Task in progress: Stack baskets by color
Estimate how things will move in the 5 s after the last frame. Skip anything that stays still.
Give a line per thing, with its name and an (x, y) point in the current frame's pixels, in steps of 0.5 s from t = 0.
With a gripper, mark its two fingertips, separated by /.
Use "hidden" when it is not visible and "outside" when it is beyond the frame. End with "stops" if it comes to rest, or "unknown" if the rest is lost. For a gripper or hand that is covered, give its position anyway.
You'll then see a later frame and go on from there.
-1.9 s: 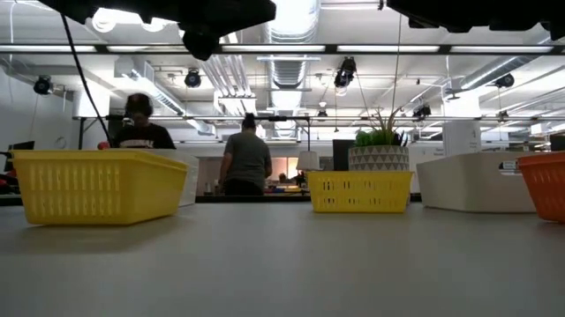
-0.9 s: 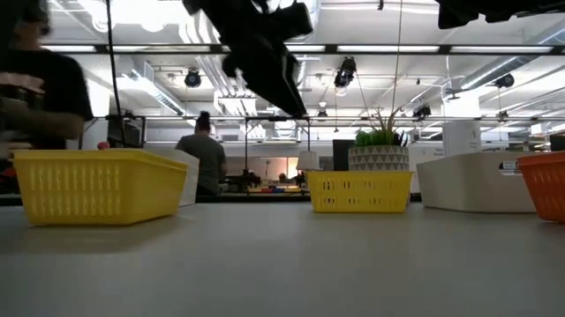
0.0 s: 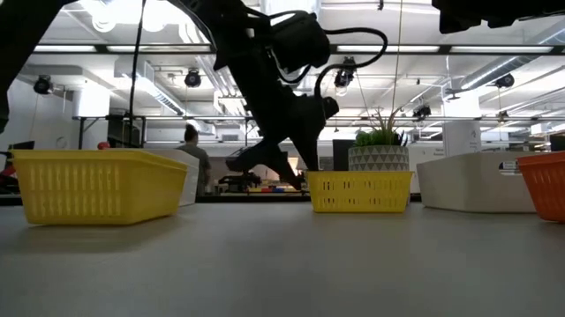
yellow slotted basket: (359, 191) (341, 187) (330, 144) (309, 65) (296, 4) (175, 28) (117, 43) (102, 53) (103, 56) (106, 61) (96, 100)
robot's left gripper: (310, 173)/(295, 185) (307, 176)/(306, 176) (318, 127)/(318, 127) (299, 30)/(299, 30) outside outside outside outside outside (115, 0)/(115, 0) (101, 54)/(101, 54)
robot's right gripper: (429, 5)/(429, 5) (428, 5)/(428, 5) (429, 9)/(429, 9) (430, 13)/(430, 13) (429, 16)/(429, 16) (429, 16)/(429, 16) (430, 18)/(430, 18) (430, 21)/(430, 21) (430, 21)/(430, 21) (431, 24)/(431, 24) (432, 26)/(431, 26)

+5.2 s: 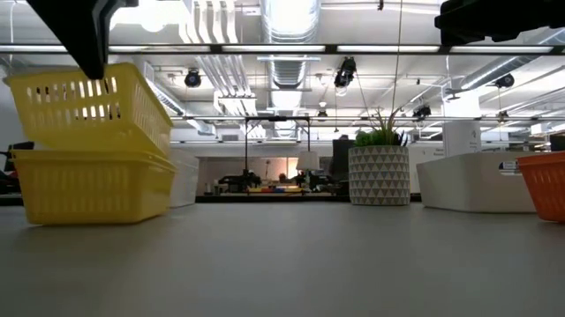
yellow slotted basket: (91, 119) (98, 144) (94, 180) (94, 180) (94, 180) (94, 180) (94, 180) (94, 180) (94, 180) (92, 180) (87, 180)
robot's left gripper: (100, 77)/(100, 77) (110, 106)/(108, 107) (118, 108)/(114, 110) (120, 108)/(114, 110) (119, 107)/(114, 110) (122, 100)/(117, 102) (117, 89)/(110, 87) (133, 79)/(128, 76) (209, 103)/(211, 101) (158, 173)/(157, 177) (152, 159)/(150, 159)
robot's right gripper: (432, 26)/(431, 26) (432, 27)/(432, 27) (433, 32)/(433, 32) (433, 32)/(433, 32) (433, 32)/(433, 32) (433, 33)/(433, 33) (433, 33)/(433, 33) (434, 35)/(434, 35) (434, 37)/(434, 37) (435, 40)/(435, 40) (436, 43)/(436, 43)

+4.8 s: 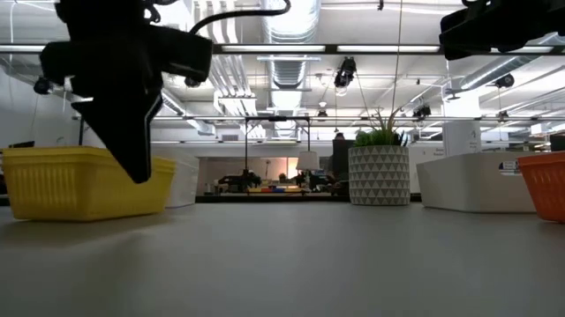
robot's left gripper: (143, 174)/(140, 177) (77, 106)/(69, 103) (2, 126)/(3, 126) (8, 157)/(8, 157) (12, 116)/(12, 116) outside outside outside outside outside outside
robot's right gripper: (436, 43)/(436, 43) (436, 43)/(436, 43) (435, 40)/(435, 40) (435, 38)/(435, 38) (434, 37)/(434, 37) (434, 37)/(434, 37) (434, 36)/(434, 36) (434, 36)/(434, 36) (434, 36)/(434, 36) (436, 37)/(436, 37) (450, 34)/(450, 34)

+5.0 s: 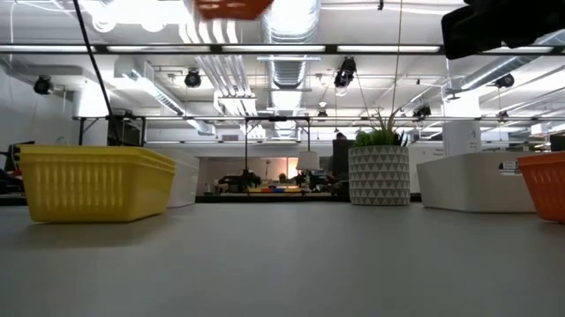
orange slotted basket: (231, 2) (265, 64) (299, 126) (327, 176) (326, 182) (326, 188) (326, 191) (326, 191) (324, 189) (309, 182) (283, 191)
robot's left gripper: outside (306, 59)/(306, 59) (320, 154)/(320, 154) (323, 167)/(325, 168) (325, 163)/(329, 165) (320, 119)/(323, 120) (272, 62)/(273, 62) (242, 33)/(242, 31) (236, 38)/(236, 37) (238, 32)/(238, 31) (238, 32)/(238, 31)
robot's right gripper: (450, 34)/(450, 34) (470, 33)/(470, 33) (476, 33)/(476, 33) (476, 31)/(476, 31) (475, 30)/(475, 30) (450, 39)/(450, 39) (408, 56)/(401, 62) (399, 108)/(388, 112) (372, 158)/(357, 155) (373, 187)/(357, 185) (352, 174)/(340, 171)

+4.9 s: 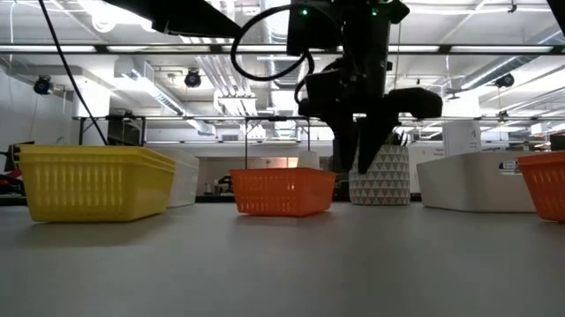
orange slotted basket: (283, 191) (283, 191) (299, 191) (355, 138) (421, 95) (496, 75) (549, 91) (560, 151) (558, 180) stops
robot's left gripper: (238, 33)/(238, 31) (238, 33)/(238, 31) (238, 32)/(238, 31) (240, 25)/(241, 23) (242, 16)/(242, 14) stops
robot's right gripper: (354, 178)/(344, 176) (329, 170)/(313, 164) (316, 193)/(312, 192) (347, 153)/(347, 153) (450, 63)/(450, 63) outside outside outside outside (527, 111)/(526, 111) (448, 103)/(447, 104)

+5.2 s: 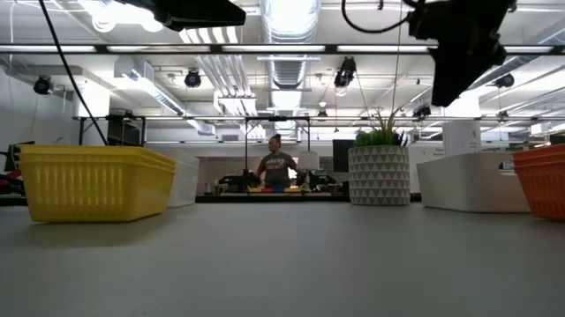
white plastic bin: (481, 182) (481, 182) (473, 182) (464, 182) (436, 182) (396, 182) (357, 182) (349, 182) stops
robot's left gripper: (241, 19)/(241, 17) (240, 23)/(240, 21) (240, 23)/(240, 21) (240, 23)/(240, 21) (240, 23)/(240, 21) (240, 23)/(240, 21) (246, 27)/(247, 22) (292, 37)/(294, 31) (229, 61)/(226, 55) (234, 95)/(229, 92) (271, 125)/(252, 131)
robot's right gripper: (432, 110)/(438, 111) (419, 138)/(431, 134) (421, 160)/(433, 154) (420, 192)/(429, 187) (388, 187)/(388, 187) (374, 184)/(368, 181) (377, 130)/(365, 129) (370, 45)/(360, 47) (408, 14)/(400, 17) (426, 6)/(409, 13) (431, 9)/(411, 17)

